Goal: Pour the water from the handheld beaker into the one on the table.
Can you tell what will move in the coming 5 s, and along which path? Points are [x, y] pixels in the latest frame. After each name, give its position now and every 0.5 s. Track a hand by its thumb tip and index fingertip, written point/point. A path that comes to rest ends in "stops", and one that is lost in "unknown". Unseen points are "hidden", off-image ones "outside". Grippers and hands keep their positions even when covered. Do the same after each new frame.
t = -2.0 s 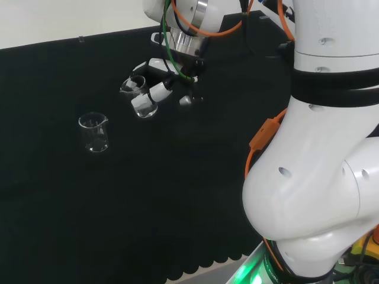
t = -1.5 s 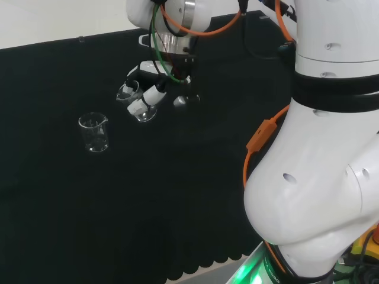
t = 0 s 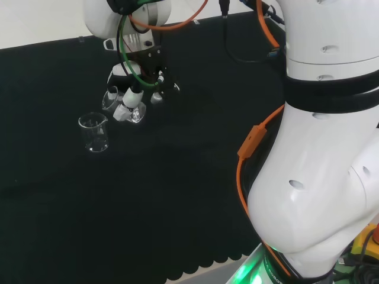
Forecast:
clear glass beaker: [123, 106] [123, 107] [123, 107] [121, 107] [118, 108] [115, 109] [114, 108] stops
robot hand: [118, 116]/[111, 95] [119, 118]/[111, 97] [118, 118]/[110, 98] [117, 118]/[108, 98] [114, 119]/[106, 100] [112, 120]/[104, 101] stops

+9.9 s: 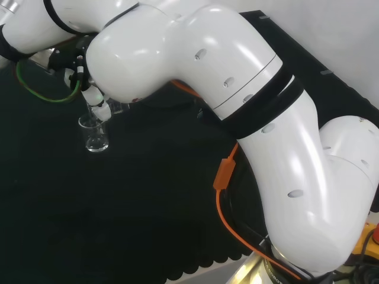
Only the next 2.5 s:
clear glass beaker: [108, 101] [105, 99] [106, 98] [108, 96] [111, 93] [114, 90]
robot hand: [105, 117]/[98, 99] [102, 115]/[95, 96] [102, 112]/[95, 94] [104, 109]/[97, 91] [107, 106]/[99, 87] [111, 102]/[101, 83]

